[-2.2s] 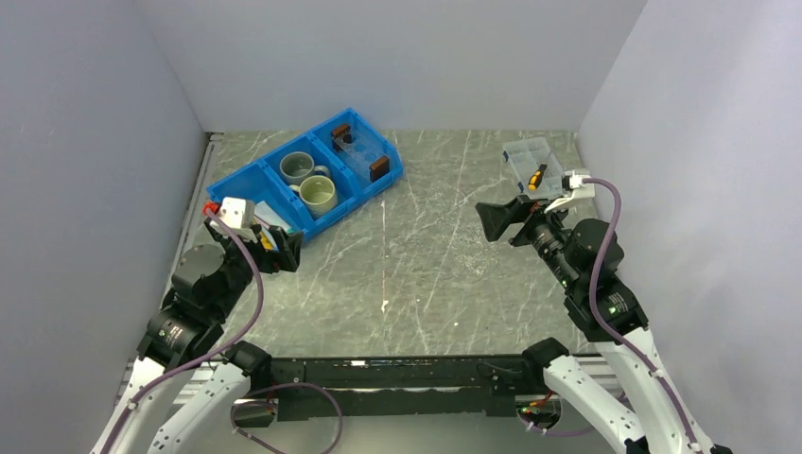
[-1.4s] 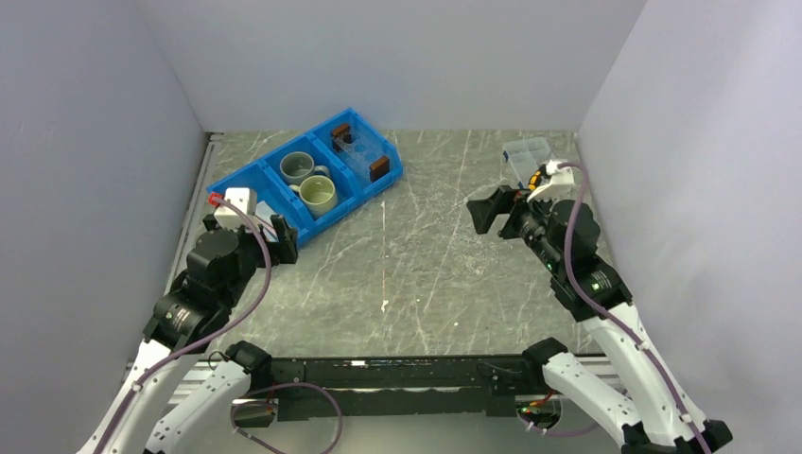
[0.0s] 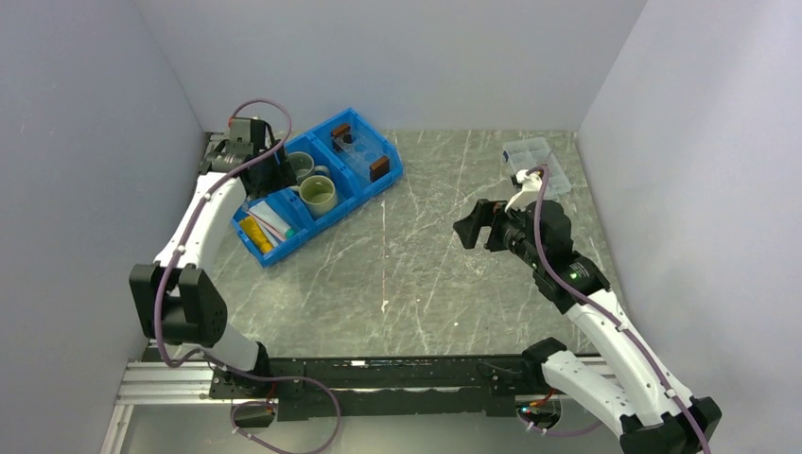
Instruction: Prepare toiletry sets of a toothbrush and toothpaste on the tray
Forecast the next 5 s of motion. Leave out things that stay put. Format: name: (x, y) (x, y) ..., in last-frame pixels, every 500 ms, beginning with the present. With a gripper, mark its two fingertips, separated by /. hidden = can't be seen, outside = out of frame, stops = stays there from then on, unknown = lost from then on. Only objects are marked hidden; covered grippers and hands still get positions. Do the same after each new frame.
blue three-compartment bin with mugs and toiletries: (308, 183) (308, 183) (308, 183) (308, 183) (309, 183) (309, 184) (310, 185) (324, 188) (341, 189) stops
robot's left gripper: (266, 194)/(293, 183) (267, 197)/(292, 186) (275, 196)/(297, 186) (281, 198)/(296, 191) (285, 197)/(294, 192) (284, 196)/(294, 193) (284, 196)/(294, 193) (293, 196)/(303, 195) (309, 194)/(318, 193) (301, 188)/(323, 187) (293, 201)/(326, 198)
robot's right gripper: (456, 224)/(488, 221) (457, 228)/(489, 225) (459, 233)/(491, 230) (459, 237)/(491, 234) (459, 240)/(491, 237) (459, 240)/(491, 238) (457, 243)/(488, 241) (457, 254)/(489, 254) (459, 255)/(492, 257) (464, 251)/(498, 256) (464, 240)/(493, 245)

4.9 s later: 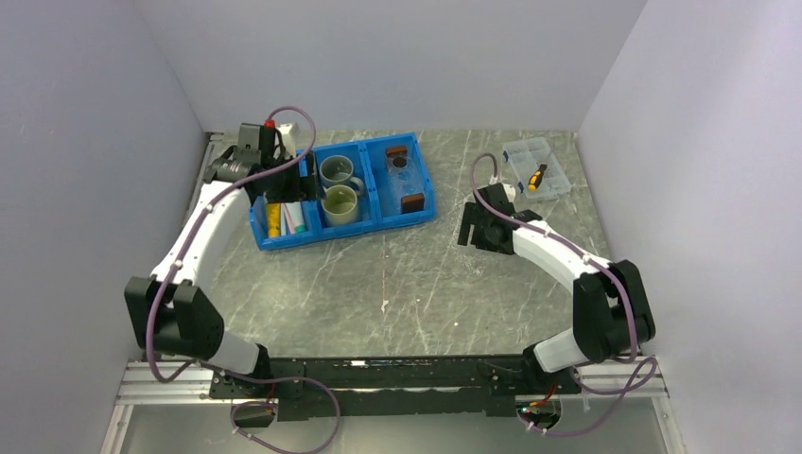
clear textured oval tray: (475, 237) (475, 237) (475, 237) (474, 239) (473, 243) (468, 270) (471, 291) stops
robot's left gripper: (294, 198)/(325, 196) (285, 217)/(319, 217) (292, 234)/(323, 236) (293, 238)/(324, 241) (293, 241)/(324, 244) stops
robot's right gripper: (465, 241)/(494, 247) (461, 236)/(486, 241) (459, 237)/(484, 242) (459, 241)/(484, 245) (458, 247)/(483, 251) (453, 274)/(478, 277) (459, 304)/(487, 309) (456, 270)/(488, 277) (462, 248)/(496, 258) (465, 242)/(498, 250) (467, 241)/(498, 250)

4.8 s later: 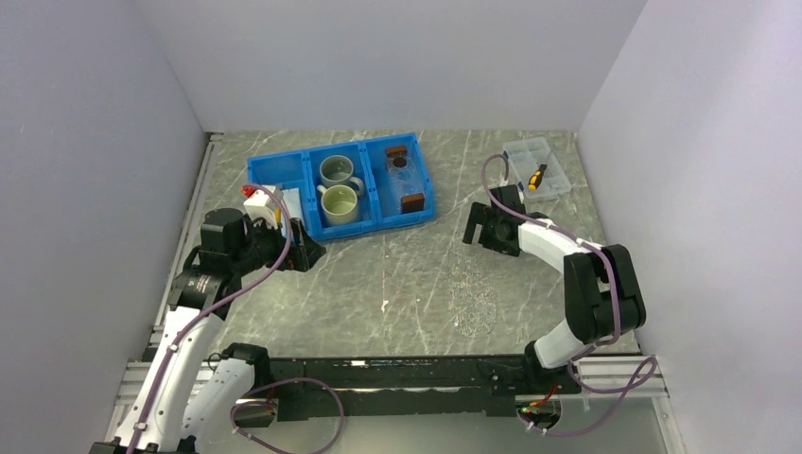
clear textured oval tray: (471, 291) (471, 291) (465, 290) (449, 293) (426, 298) stops
robot's left gripper: (294, 243)/(324, 249) (294, 243)/(324, 249) (293, 244)/(324, 249) (293, 244)/(324, 249) (293, 243)/(324, 249) (292, 243)/(323, 248) (307, 252)/(334, 257) (334, 274)/(357, 279) (341, 280)/(363, 280) stops
robot's right gripper: (467, 241)/(499, 250) (463, 240)/(493, 248) (441, 240)/(471, 244) (411, 255)/(440, 250) (373, 278)/(398, 264) (376, 279)/(402, 263) (421, 279)/(455, 274) (449, 311)/(484, 314) (449, 333)/(484, 340) (441, 332)/(474, 340) (438, 323)/(470, 333)

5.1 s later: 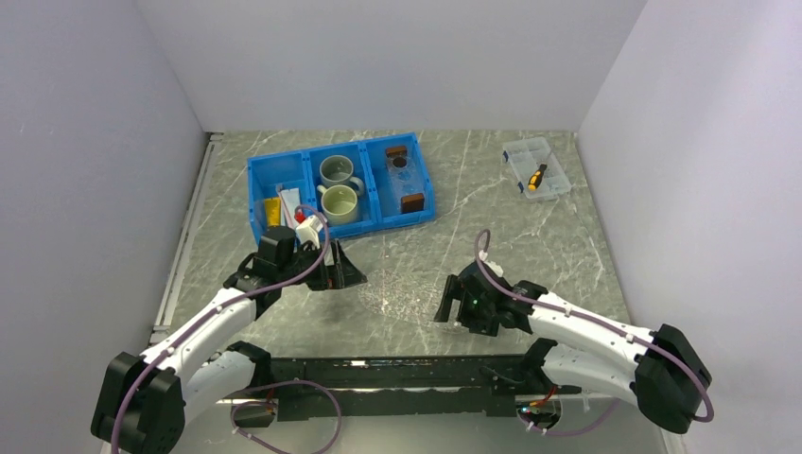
robot's right gripper: (437, 317)/(470, 327) (445, 295)/(477, 307) (447, 285)/(480, 295) (440, 279)/(471, 288) (438, 280)/(470, 287) (431, 278)/(462, 285) (445, 289)/(477, 297) (446, 306)/(477, 316) (438, 308)/(467, 319) stops

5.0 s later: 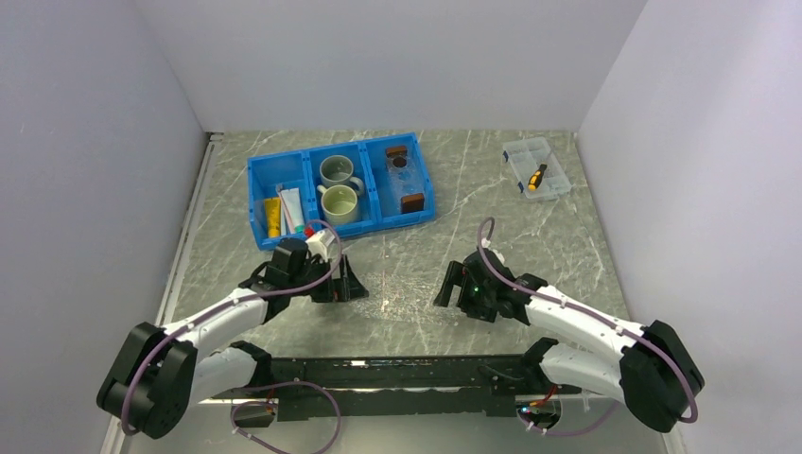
robot's left gripper: (343, 294)/(367, 293) (347, 272)/(372, 272) (353, 266)/(379, 264) (356, 269)/(380, 268) (353, 277)/(377, 277) (348, 288)/(373, 288) (340, 291)/(367, 291) (319, 254)/(350, 256) (293, 255)/(328, 261) (290, 259)/(324, 269) (290, 260)/(324, 270)
robot's right gripper: (437, 302)/(468, 312) (439, 299)/(471, 308) (442, 300)/(474, 310) (443, 301)/(475, 310) (442, 301)/(474, 310) (441, 300)/(473, 309) (443, 299)/(476, 308) (435, 246)/(471, 251) (425, 199)/(458, 201) (419, 170)/(444, 169) (420, 170)/(437, 169)

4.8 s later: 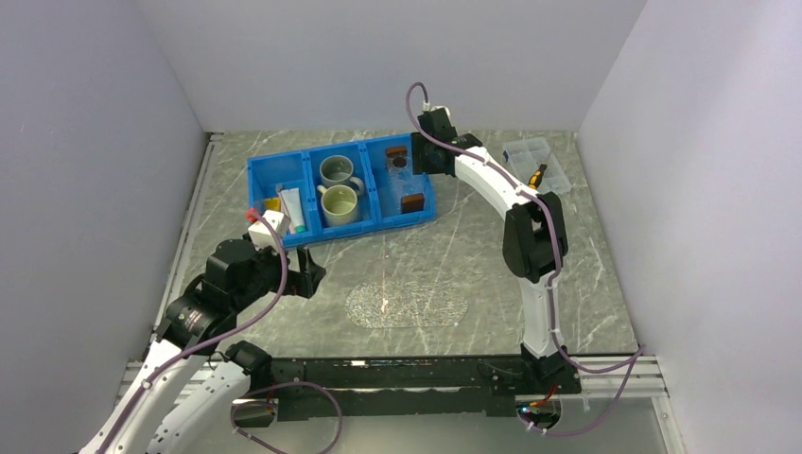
blue three-compartment bin with mugs and toiletries: (341, 189) (341, 189) (341, 189) (341, 189) (344, 189) (363, 192) (380, 199) (391, 202) stops
robot's right gripper: (419, 170)/(439, 168) (420, 171)/(432, 170) (421, 173)/(428, 173) (422, 174)/(424, 173) (426, 175)/(427, 175) (447, 184)/(448, 184) (464, 192)/(466, 192) (479, 196)/(480, 196) (477, 196)/(484, 196) (478, 188)/(497, 188) (442, 170)/(466, 167)

